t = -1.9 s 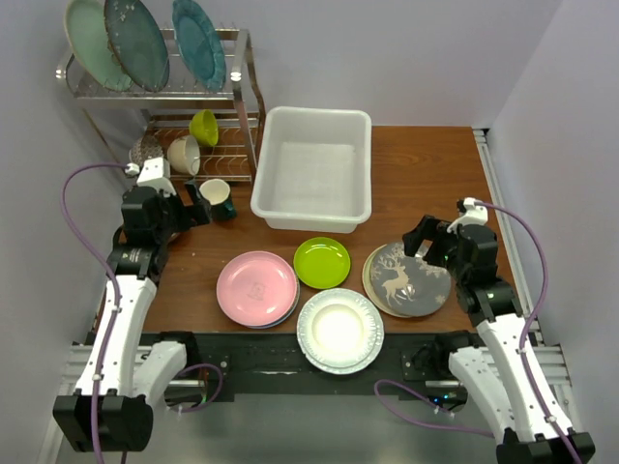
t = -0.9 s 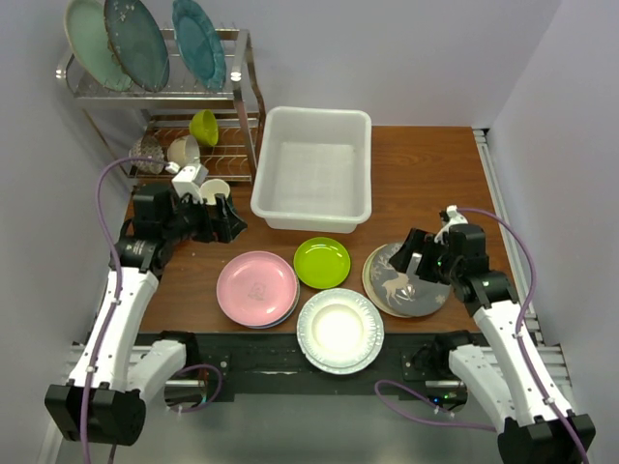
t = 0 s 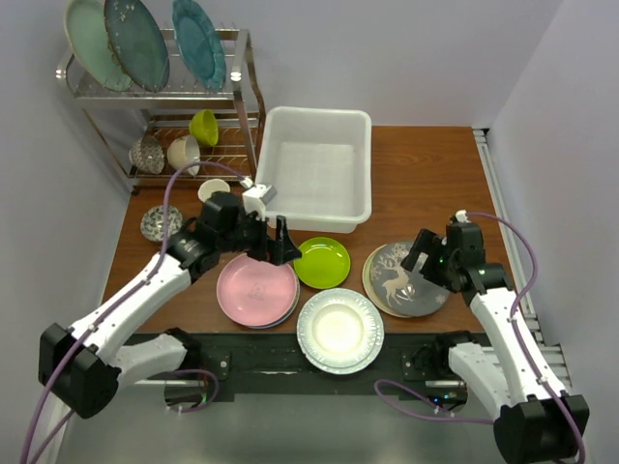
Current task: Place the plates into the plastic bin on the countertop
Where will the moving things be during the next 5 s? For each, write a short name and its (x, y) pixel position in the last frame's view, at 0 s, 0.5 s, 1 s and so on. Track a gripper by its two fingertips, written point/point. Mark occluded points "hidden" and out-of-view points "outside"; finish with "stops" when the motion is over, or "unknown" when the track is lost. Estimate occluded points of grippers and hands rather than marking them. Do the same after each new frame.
gray reindeer plate: (410, 279) (410, 279) (410, 279) (410, 279) (410, 279) (411, 279) (412, 278) (412, 277) (414, 277) (423, 280) (428, 281)
robot's left gripper: (277, 245)/(301, 253) (330, 254)/(354, 265) (355, 261)/(380, 271) (364, 273)/(386, 280) (371, 279)/(390, 284) (373, 279)/(390, 282) (377, 280)/(390, 279) (377, 280)/(382, 279) (379, 280)/(384, 280) (397, 289)/(406, 293) (395, 289)/(408, 292)
robot's right gripper: (403, 263)/(433, 277) (423, 260)/(449, 281) (433, 258)/(459, 280) (435, 257)/(461, 278) (434, 258)/(460, 279) (428, 262)/(452, 283) (428, 260)/(452, 280) (427, 260)/(451, 279) (427, 261)/(452, 280) (418, 264)/(430, 273) (415, 266)/(423, 272)

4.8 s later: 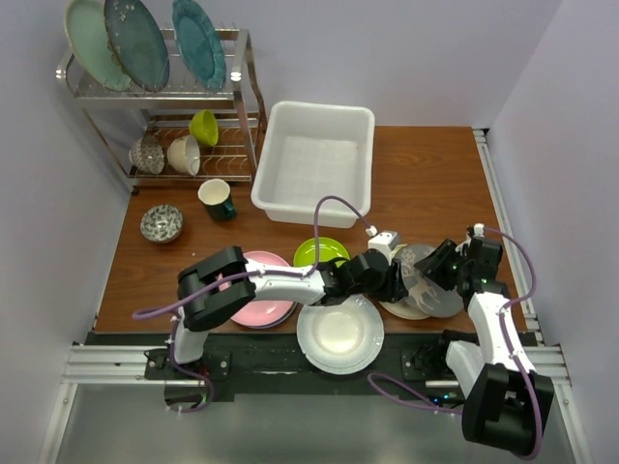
gray reindeer plate: (428, 280) (426, 282) (427, 279) (429, 278) (428, 277) (428, 276) (428, 274) (428, 273) (428, 275) (426, 275) (421, 270)
robot's left gripper: (397, 289)/(408, 292) (391, 293)/(403, 292) (397, 295)/(407, 291) (396, 292)/(406, 287) (386, 285)/(396, 280) (389, 281)/(400, 276) (394, 276)/(400, 274) (398, 272)/(398, 272) (397, 273)/(397, 273) (395, 271)/(395, 271) (392, 264)/(392, 264)
robot's right gripper: (416, 265)/(424, 271) (412, 268)/(420, 275) (411, 269)/(419, 275) (435, 245)/(457, 262) (447, 251)/(475, 272) (445, 254)/(472, 274) (440, 252)/(465, 271) (439, 251)/(465, 271) (425, 238)/(450, 254) (419, 227)/(441, 243) (414, 213)/(432, 229)

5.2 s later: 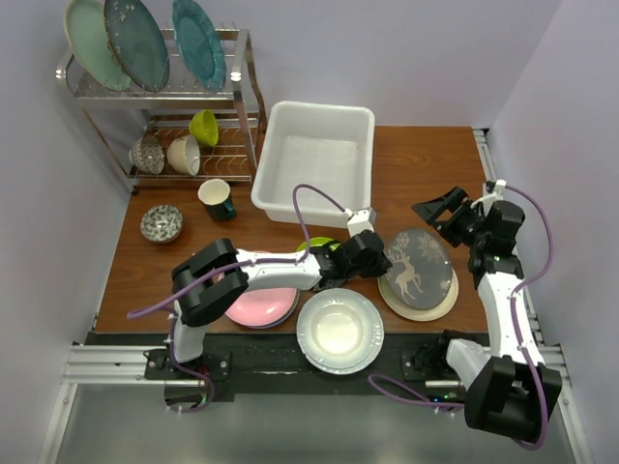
gray reindeer plate: (419, 269) (409, 258) (400, 236) (369, 205) (331, 190) (310, 182) (310, 177) (316, 166) (321, 165) (323, 168) (326, 176)
robot's left gripper: (389, 263)/(390, 263) (380, 253)/(381, 253) (375, 235)/(375, 235) (340, 202)/(340, 202) (303, 195)/(303, 195) (283, 186)/(283, 186) (284, 181)/(284, 181) (292, 169)/(292, 169) (297, 162)/(297, 162) (300, 167)/(300, 167) (302, 174)/(302, 174)
robot's right gripper: (414, 206)/(431, 222) (414, 201)/(430, 216) (413, 205)/(431, 221) (414, 206)/(432, 221) (409, 223)/(428, 237) (405, 236)/(425, 250) (404, 242)/(424, 255) (402, 245)/(422, 258) stops

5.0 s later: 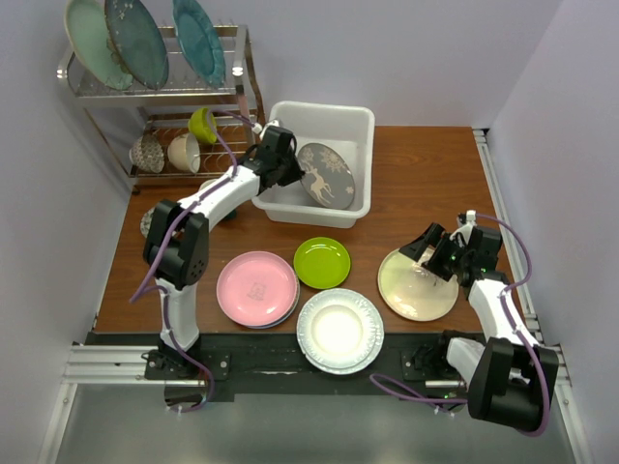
gray reindeer plate: (326, 176) (326, 180) (323, 185) (319, 187) stops
robot's left gripper: (302, 174)/(302, 174) (301, 178)/(303, 178) (293, 185)/(308, 179) (282, 174)/(303, 163) (259, 186)/(286, 175) (262, 208)/(287, 204) (289, 224)/(314, 224) (332, 244)/(359, 248) (351, 266)/(380, 273) (367, 266)/(396, 274) (368, 277)/(396, 284)
robot's right gripper: (401, 249)/(421, 263) (400, 250)/(420, 263) (400, 250)/(420, 263) (401, 250)/(421, 263) (400, 251)/(420, 263) (401, 252)/(421, 264) (415, 256)/(439, 273) (424, 257)/(449, 275) (436, 258)/(461, 280) (429, 262)/(454, 283) (429, 261)/(454, 282)

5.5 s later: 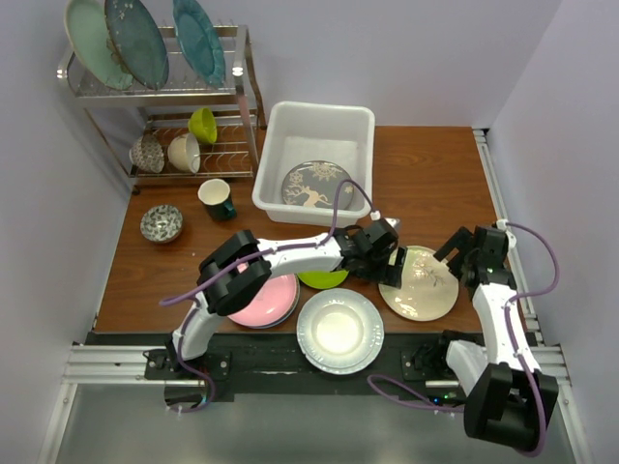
cream plate with twig pattern: (418, 283) (418, 283) (417, 283) (417, 285) (420, 293) (423, 301) (422, 304) stops
robot's left gripper: (373, 279)/(400, 285) (371, 279)/(399, 286) (371, 274)/(396, 278) (378, 274)/(397, 275) (378, 277)/(394, 279) (384, 288)/(397, 287) (393, 272)/(407, 274) (379, 282)/(394, 285) (376, 281)/(391, 285) (379, 283)/(390, 286) (383, 284)/(391, 286)
robot's right gripper: (441, 255)/(466, 277) (439, 269)/(464, 292) (435, 261)/(459, 283) (428, 254)/(453, 274) (425, 250)/(449, 269) (418, 248)/(441, 266) (424, 257)/(448, 277) (437, 274)/(460, 300) (437, 291)/(459, 318) (415, 273)/(435, 299) (409, 269)/(428, 294)

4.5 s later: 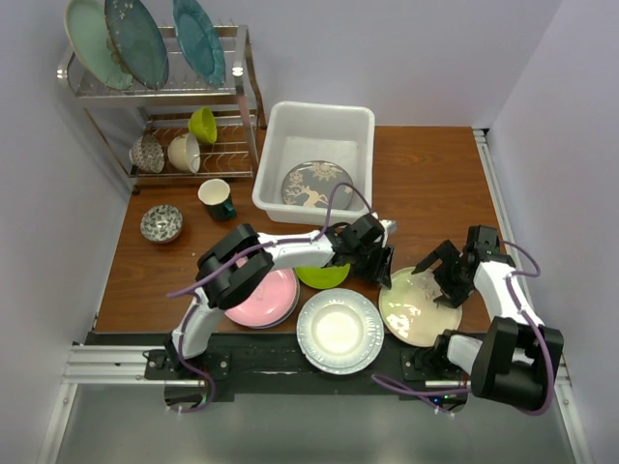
cream plate with twig pattern: (421, 306) (421, 306) (417, 300) (412, 289) (402, 279) (392, 270) (386, 275) (382, 283) (381, 287) (379, 287) (376, 288)
robot's left gripper: (379, 283)/(390, 286) (384, 284)/(391, 286) (386, 284)/(386, 284) (376, 266)/(376, 266) (370, 254)/(370, 254) (361, 248)/(361, 248) (356, 254)/(356, 254) (350, 262)/(350, 262) (348, 266)/(348, 266) (344, 264)/(344, 264) (340, 263)/(355, 264)
robot's right gripper: (414, 273)/(434, 298) (409, 269)/(428, 293) (409, 268)/(429, 292) (420, 259)/(443, 282) (420, 269)/(443, 292) (420, 267)/(443, 291) (415, 269)/(437, 291) (409, 266)/(429, 285) (400, 267)/(416, 283) (406, 282)/(407, 282) (406, 283)/(406, 283)

